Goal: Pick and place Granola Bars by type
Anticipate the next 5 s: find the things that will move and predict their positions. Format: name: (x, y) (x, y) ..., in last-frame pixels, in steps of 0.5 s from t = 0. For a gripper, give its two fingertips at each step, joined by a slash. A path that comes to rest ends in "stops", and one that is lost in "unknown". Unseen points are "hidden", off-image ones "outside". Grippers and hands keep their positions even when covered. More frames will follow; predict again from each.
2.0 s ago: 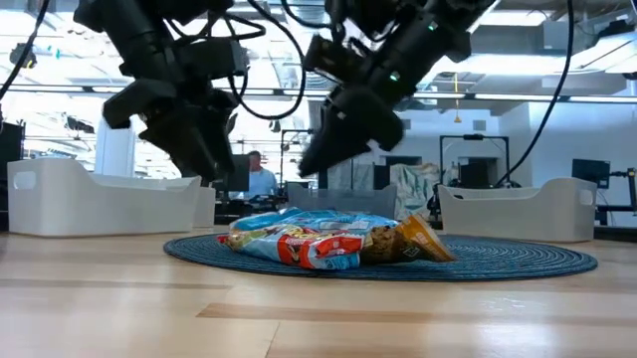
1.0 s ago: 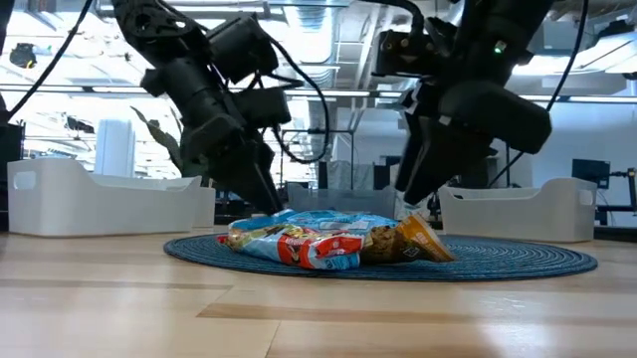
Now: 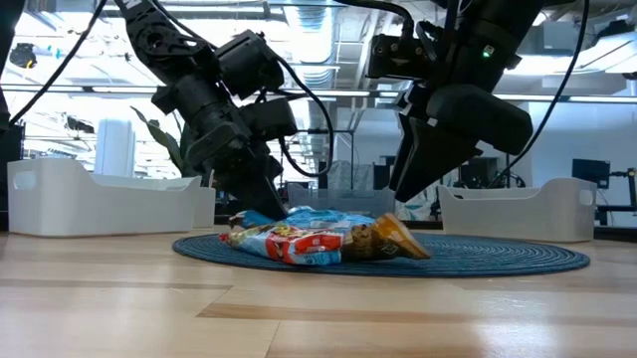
light blue snack packet: (273, 221) (219, 191) (165, 161) (121, 137) hidden hidden hidden hidden hidden hidden hidden
red and blue granola bar: (330, 222) (328, 222) (326, 222) (324, 222) (324, 222) (325, 222) (326, 222) (333, 200) (348, 145) (444, 127) (490, 149)
robot's left gripper: (283, 226)/(283, 226) (249, 164)/(249, 164) (145, 131)/(145, 131) (118, 147)/(118, 147) (112, 154)/(110, 158) (150, 142)/(147, 148) (171, 125)/(166, 129) (171, 125)/(167, 129) (171, 125)/(167, 129) (168, 131)/(163, 136) (168, 131)/(164, 136)
robot's right gripper: (400, 199)/(394, 190) (395, 197)/(390, 188) (385, 193)/(381, 183) (373, 194)/(370, 184) (365, 192)/(362, 182) (334, 182)/(325, 177) (333, 236)/(324, 229) (334, 236)/(332, 235) (363, 156)/(362, 156) (468, 130)/(468, 129) (491, 140)/(494, 138)

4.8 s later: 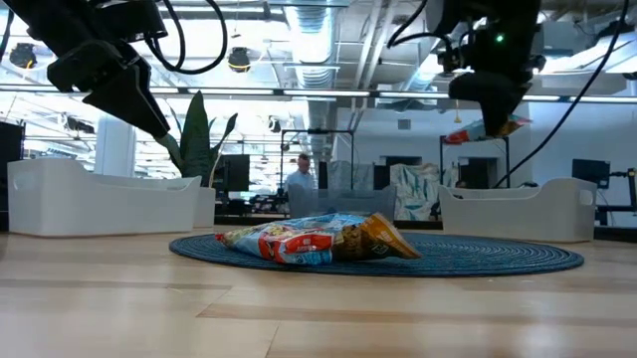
round blue woven placemat: (376, 255) (376, 255) (376, 255) (376, 255) (376, 255) (372, 255) (396, 270) (404, 275) stops
red and blue granola bar: (487, 130) (495, 177) hidden hidden hidden hidden hidden hidden hidden hidden hidden
dark blue snack bar: hidden hidden hidden hidden hidden hidden (350, 230) (358, 231) stops
red and blue chocolate chip granola bar: (278, 244) (278, 244) (278, 244) (278, 244) (278, 244) (269, 244) (225, 251) (232, 255) stops
blue and orange snack packet: (344, 239) (344, 239) (344, 239) (344, 239) (344, 239) (335, 239) (300, 243) (314, 246) stops
green and orange granola bar: hidden hidden hidden hidden hidden (366, 227) (392, 230) (400, 231) stops
robot's left gripper: (168, 131)/(164, 136) (168, 131)/(164, 136) (185, 121)/(171, 123) (214, 141)/(174, 149) (269, 165)/(243, 178) (292, 166)/(283, 176) (287, 173)/(275, 182) (293, 167)/(279, 177) (333, 169)/(315, 186) (361, 210)/(341, 226) (358, 225)/(337, 236)
robot's right gripper: (491, 136)/(494, 134) (495, 142)/(501, 137) (462, 139)/(471, 130) (416, 113)/(415, 108) (414, 181)/(411, 167) (424, 239)/(419, 225) (451, 263)/(437, 252) (432, 210)/(420, 200) (441, 198)/(435, 190) (496, 218)/(488, 207) (507, 225)/(501, 213)

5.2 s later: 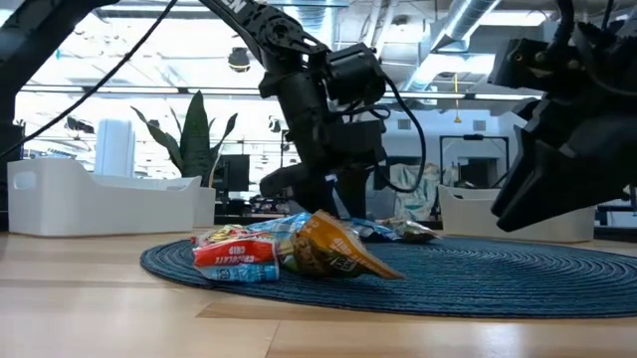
round blue woven placemat: (408, 275) (392, 272) stops
dark blue snack bar: (366, 231) (343, 229) (338, 212) (343, 146) (342, 149) (341, 176) (344, 214) stops
green and orange granola bar: (407, 231) (382, 230) stops
robot's left gripper: (360, 233)/(339, 243) (332, 232)/(319, 236) (318, 226)/(313, 227) (332, 142)/(330, 143) (351, 145)/(352, 146) (341, 154)/(343, 159) (313, 128)/(310, 131) (228, 31)/(213, 22) (160, 55)/(143, 54) (156, 83)/(133, 85) (175, 91)/(153, 97)
robot's right gripper: (505, 228)/(498, 216) (505, 234)/(499, 222) (503, 234)/(497, 222) (498, 240)/(494, 228) (495, 240)/(490, 228) (492, 240)/(488, 228) (490, 239)/(485, 227) (469, 235)/(465, 223) (357, 142)/(358, 135) (332, 151)/(332, 152) (364, 171)/(368, 167)

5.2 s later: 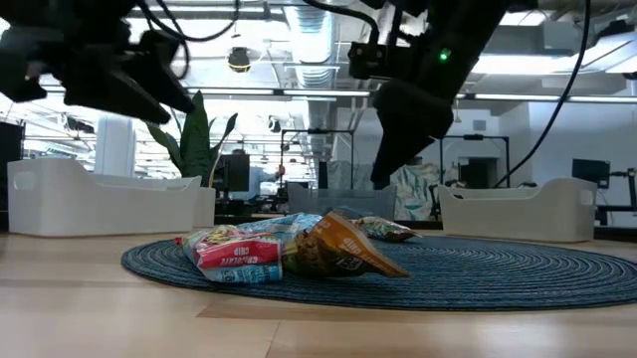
round blue woven placemat: (392, 272) (392, 272) (392, 272) (392, 272) (398, 269) (400, 268) (401, 267) (402, 266) stops
red and blue chocolate chip granola bar: (232, 255) (232, 255) (232, 255) (234, 251) (247, 248) (277, 217) (311, 179) (331, 170) (327, 199) (307, 221) (303, 227)
blue and orange snack packet: (320, 246) (320, 246) (320, 246) (320, 246) (335, 246) (341, 244) (344, 243) (346, 242) stops
green and orange granola bar: (382, 230) (382, 230) (382, 230) (382, 230) (386, 230) (389, 230) (390, 230) (391, 230) stops
robot's left gripper: (194, 110)/(170, 119) (210, 146)/(156, 152) (226, 215)/(165, 220) (241, 238)/(185, 244) (242, 245)/(190, 253) (231, 246)/(209, 250) (246, 166)/(227, 168) (304, 172)/(300, 175) (291, 190)/(288, 192) (292, 190)/(285, 195) (282, 225)/(265, 235)
robot's right gripper: (375, 182)/(377, 178) (388, 179)/(387, 174) (395, 176)/(393, 170) (396, 176)/(393, 171) (395, 176)/(393, 170) (395, 176)/(393, 170) (408, 202)/(404, 195) (409, 208)/(407, 201) (372, 194)/(375, 185) (331, 185)/(341, 182) (316, 171)/(323, 175)

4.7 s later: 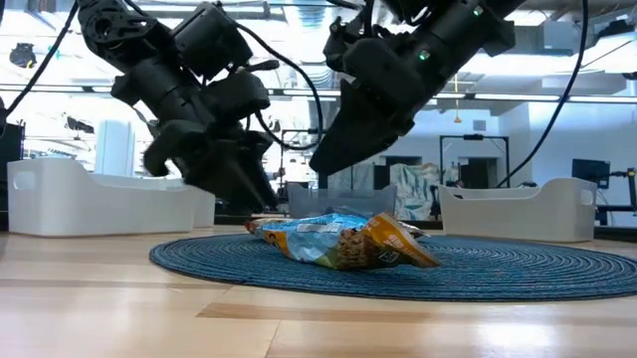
round blue woven placemat: (402, 266) (409, 263) (416, 260) (416, 260) (409, 260) (411, 258) stops
red and blue chocolate chip granola bar: (297, 228) (307, 226) (317, 224) (313, 229) (300, 229) (310, 217) (330, 186) (418, 155) (484, 154) (492, 162) hidden
blue and orange snack packet: (346, 242) (354, 240) (362, 239) (362, 239) (343, 239) (356, 237) (366, 237) stops
green and orange granola bar: (391, 230) (398, 230) (405, 230) (405, 230) (397, 229) (400, 229) hidden hidden hidden hidden hidden
robot's left gripper: (278, 204)/(265, 210) (294, 233)/(281, 246) (308, 219)/(305, 226) (309, 222)/(304, 223) (312, 206)/(303, 210) (291, 222)/(279, 228) (258, 217)/(246, 223) (255, 219)/(243, 225) (262, 214)/(251, 220) (263, 214)/(252, 219) (284, 196)/(274, 203)
robot's right gripper: (313, 168)/(321, 173) (319, 174)/(325, 177) (329, 193)/(338, 196) (328, 192)/(337, 195) (317, 252)/(328, 245) (322, 248)/(327, 245) (330, 219)/(333, 217) (423, 150)/(427, 147) (494, 162)/(499, 158) (496, 171)/(507, 163) (466, 168)/(484, 154)

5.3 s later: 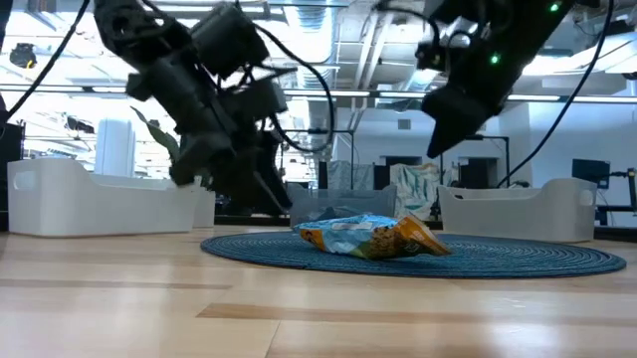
round blue woven placemat: (413, 255) (420, 257) (394, 261) (368, 265) (347, 267) (339, 267) (338, 267) (333, 267) (329, 267) stops
blue and orange snack packet: (370, 237) (392, 238) (339, 242) (286, 247) (248, 250) (240, 250) stops
green and orange granola bar: hidden hidden hidden hidden (357, 228) (353, 228) (351, 227) (347, 227) (342, 226) (327, 202) (272, 144)
robot's left gripper: (292, 207)/(282, 215) (282, 249)/(270, 255) (246, 251)/(226, 253) (286, 181)/(270, 187) (325, 140)/(311, 149) (339, 169)/(326, 178) (366, 223)/(353, 232) (360, 235)/(346, 243) (351, 235)/(343, 239) (347, 220)/(342, 222) (280, 147)/(277, 147)
robot's right gripper: (431, 158)/(443, 148) (427, 150)/(431, 145) (438, 145)/(438, 141) (426, 194)/(423, 185) (415, 248)/(413, 239) (405, 243)/(400, 235) stops

